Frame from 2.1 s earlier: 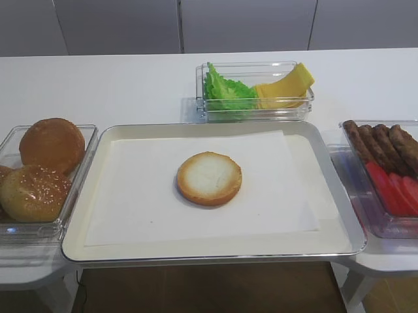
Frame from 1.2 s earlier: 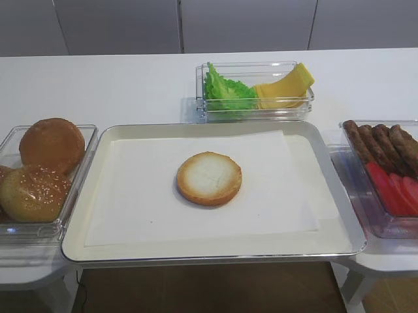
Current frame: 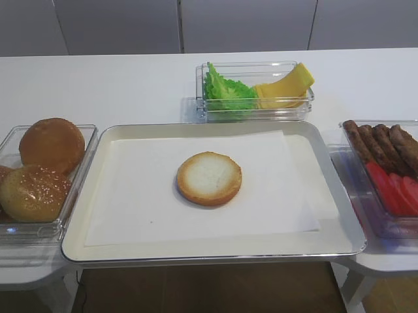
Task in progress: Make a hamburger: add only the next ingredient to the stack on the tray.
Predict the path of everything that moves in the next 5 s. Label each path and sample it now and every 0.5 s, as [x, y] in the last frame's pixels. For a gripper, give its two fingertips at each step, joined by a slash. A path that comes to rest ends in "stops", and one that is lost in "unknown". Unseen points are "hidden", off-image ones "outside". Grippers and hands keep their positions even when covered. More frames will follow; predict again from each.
green lettuce leaf: [219, 87] [219, 87] [219, 87] [219, 87] [219, 87] [219, 87] [219, 89] [219, 87] [216, 71] [233, 75] [248, 87]
robot's right gripper: outside outside outside/[393, 5] [266, 2]/[291, 8] [209, 48]/[231, 52] [200, 67]/[217, 69] [208, 72]/[213, 73] [210, 72]/[212, 72] [214, 49]/[216, 49] [224, 10]/[225, 10] [248, 51]/[250, 51]

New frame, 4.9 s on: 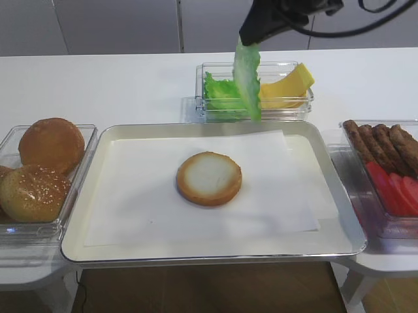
green lettuce leaf: [248, 78] [251, 136] [242, 150] [232, 154] [229, 159] [224, 164] [216, 169] [210, 173] stops
robot's right gripper: [245, 36]/[246, 37] [251, 100]/[252, 100] [240, 111]/[242, 111] [218, 119]/[220, 119] [212, 121]/[214, 121] [208, 133]/[210, 133] [195, 131]/[225, 140] [292, 108]/[322, 112] [399, 76]/outside outside outside

